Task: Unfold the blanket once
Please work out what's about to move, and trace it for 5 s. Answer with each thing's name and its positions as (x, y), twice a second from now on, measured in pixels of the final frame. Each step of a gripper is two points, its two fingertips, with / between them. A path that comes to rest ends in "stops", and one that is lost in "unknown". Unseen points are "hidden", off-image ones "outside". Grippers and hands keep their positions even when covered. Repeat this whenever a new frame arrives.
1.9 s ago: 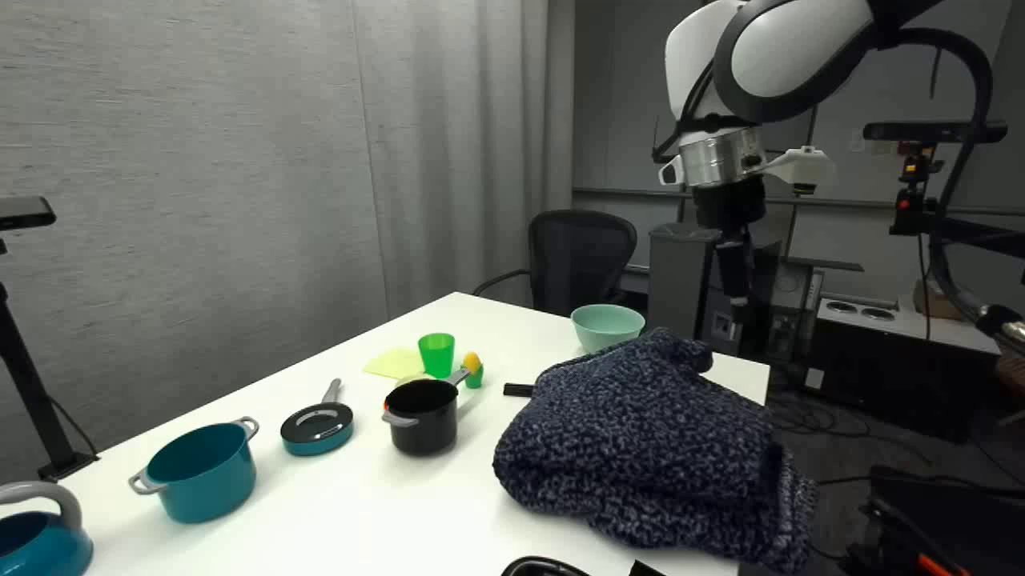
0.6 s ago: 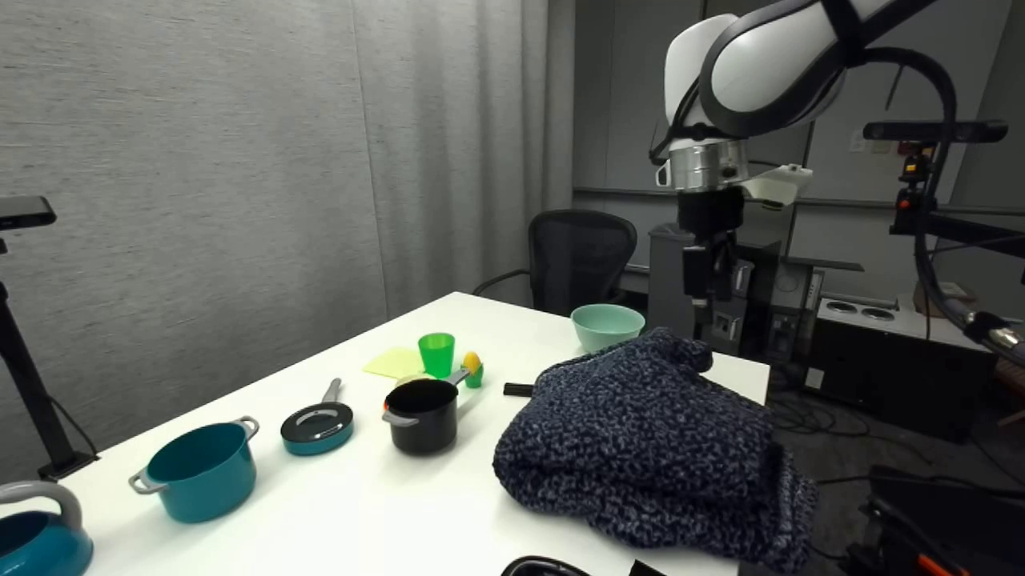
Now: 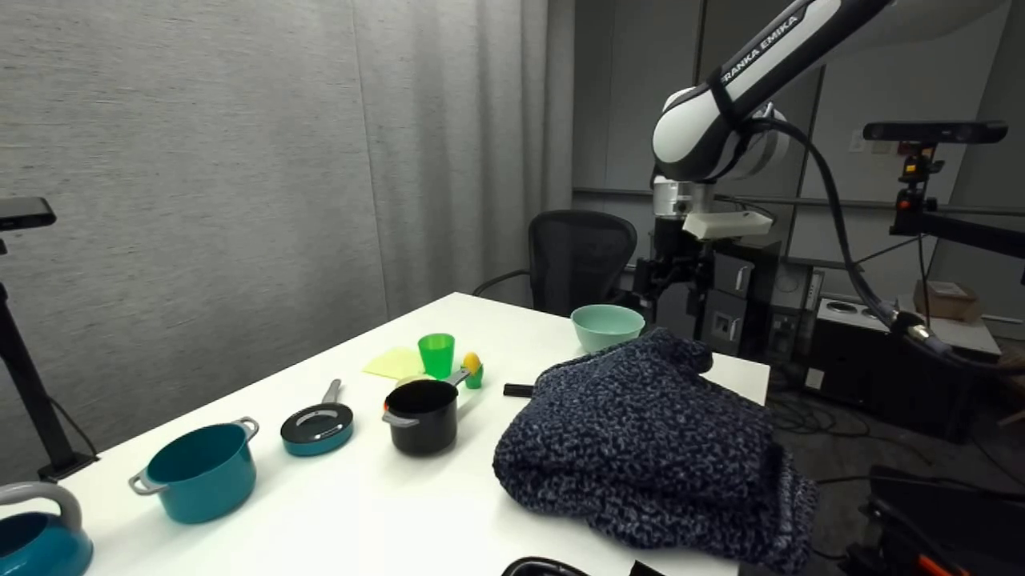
black robot gripper: (650, 331)/(698, 328) (669, 331)/(708, 331) (639, 352)/(680, 351) (610, 368)/(651, 365) (610, 357)/(639, 354) (673, 304)/(702, 300) (720, 285)/(752, 286) stops

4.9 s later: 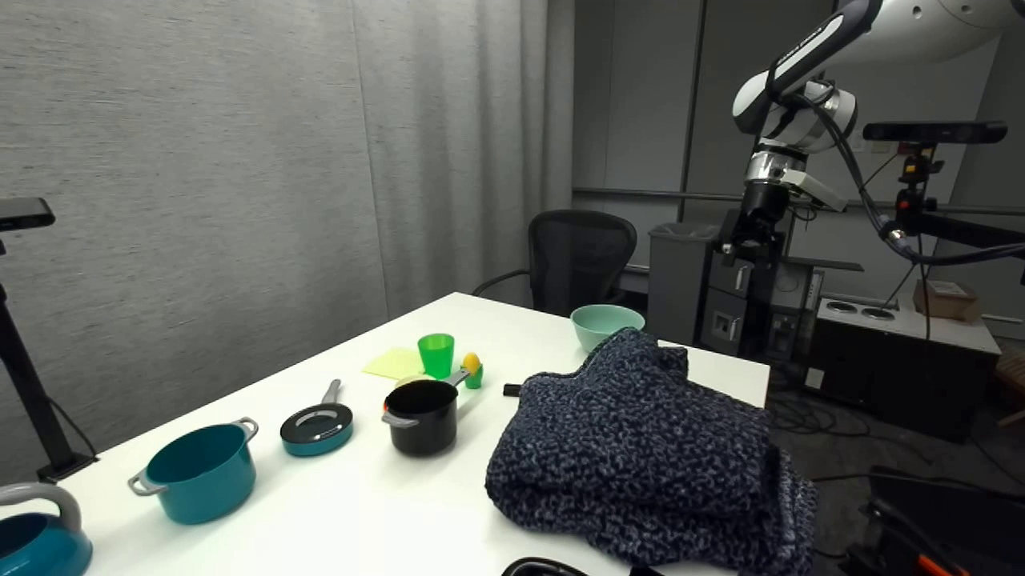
dark blue speckled blanket: (647, 458) (647, 458) (647, 458) (647, 458) (647, 458) (647, 458) (647, 458) (647, 459) (648, 458) (653, 460) (670, 456)
black robot gripper: (722, 283)/(758, 288) (705, 294)/(738, 300) (673, 310)/(709, 319) (667, 317)/(703, 329) (658, 325)/(695, 338) (647, 333)/(684, 346) (636, 341)/(674, 354) (646, 348)/(662, 352) (660, 339)/(673, 341) (683, 346)/(690, 341) (732, 339)/(739, 331)

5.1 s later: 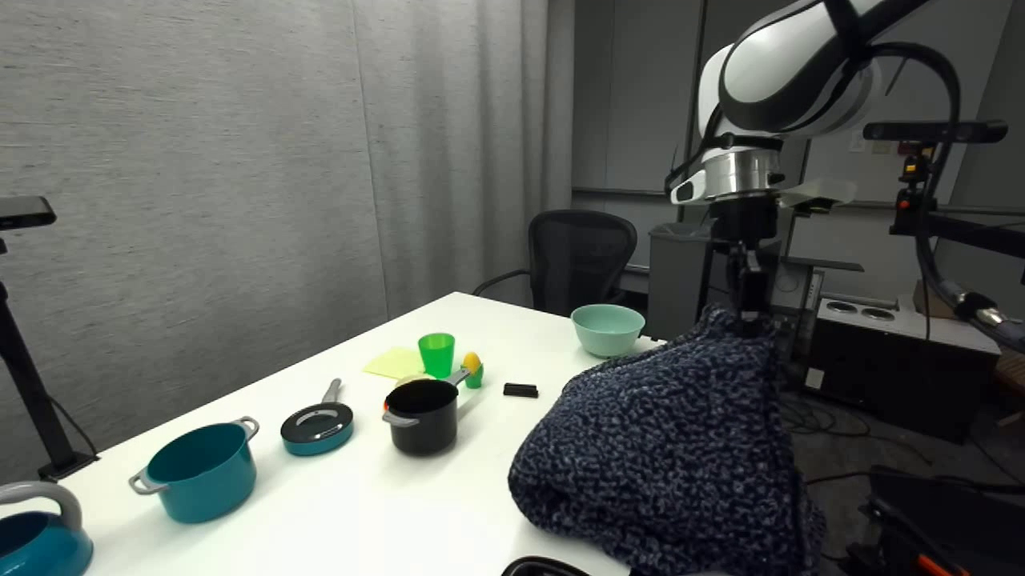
dark blue speckled blanket: (676, 454) (692, 454) (686, 459) (677, 472) (670, 480) (669, 483) (669, 483) (668, 484) (667, 484) (666, 485) (655, 485)
black robot gripper: (748, 334)/(756, 326) (758, 327)/(763, 317) (732, 340)/(735, 329) (672, 392)/(672, 378) (610, 428)/(611, 412) (617, 441)/(616, 423) (615, 436)/(615, 420) (601, 454)/(601, 437) (585, 475)/(585, 457) (573, 487)/(574, 468) (524, 496)/(528, 478)

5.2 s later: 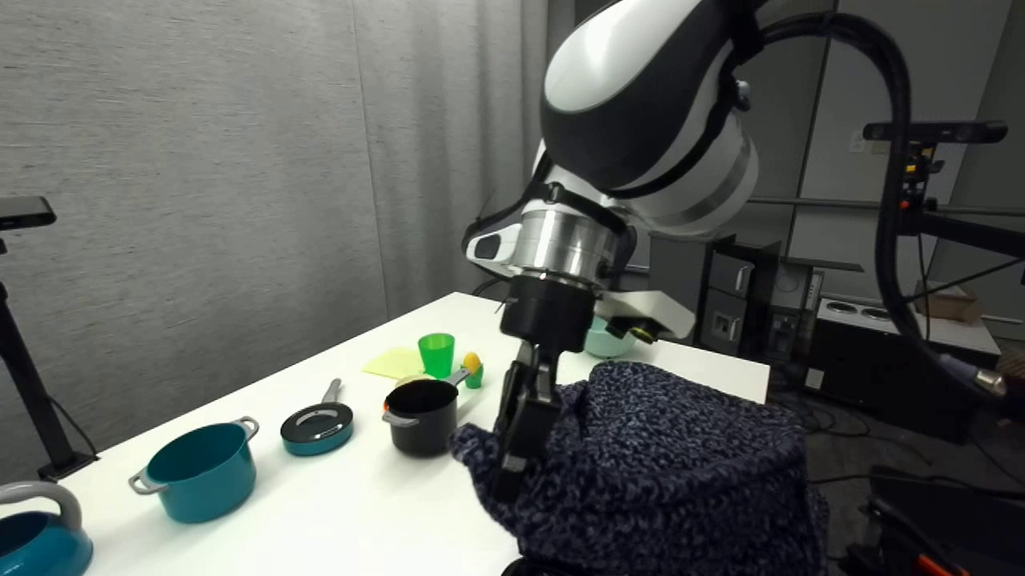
dark blue speckled blanket: (650, 485) (615, 499) (609, 501) stops
black robot gripper: (505, 499)/(509, 482) (394, 574)/(404, 574) (372, 574)/(384, 574) (320, 574)/(343, 574) (298, 574)/(332, 570) (353, 538)/(389, 499) (469, 470)/(500, 448) (572, 449)/(603, 437) (637, 446)/(668, 432) (693, 445)/(724, 427) (713, 445)/(741, 424)

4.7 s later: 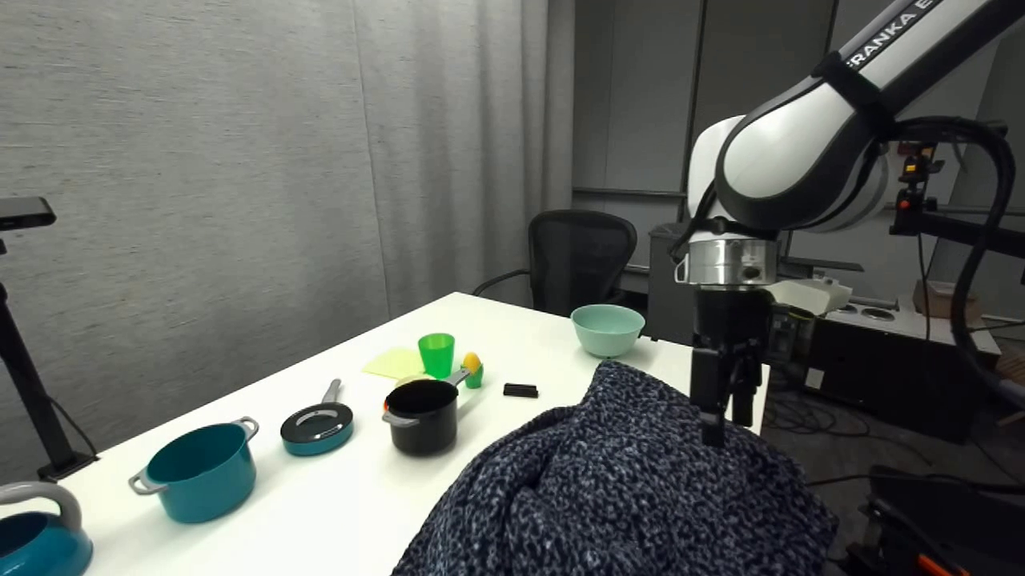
black robot gripper: (711, 445)/(743, 426) (714, 445)/(741, 424) (716, 445)/(739, 423) (718, 450)/(744, 431) (719, 454)/(749, 438) (716, 460)/(732, 449) (710, 455)/(719, 448) (676, 427)/(684, 421) (653, 411)/(661, 405) (635, 412)/(643, 406) (592, 430)/(602, 422)

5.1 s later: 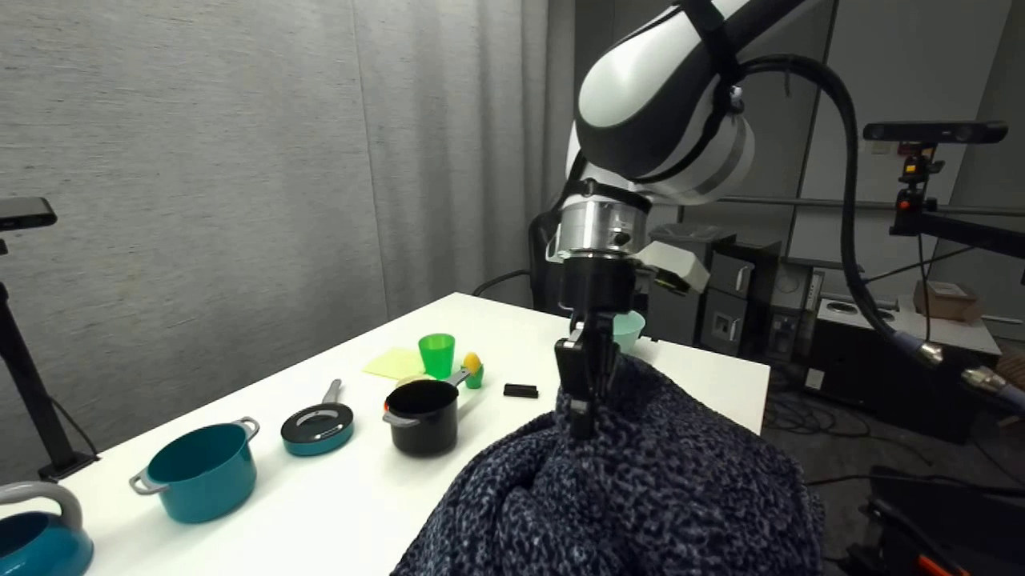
dark blue speckled blanket: (604, 506) (610, 504) (601, 509) (587, 507) (574, 505) (566, 501) (558, 497) (553, 496) stops
black robot gripper: (580, 437)/(589, 429) (498, 487)/(508, 477) (447, 544)/(458, 533) (391, 561)/(404, 553) (342, 574)/(356, 571) (332, 574)/(347, 566) (323, 572)/(339, 561) (329, 540)/(357, 523) (340, 497)/(386, 474) (366, 442)/(423, 416) (442, 376)/(493, 365)

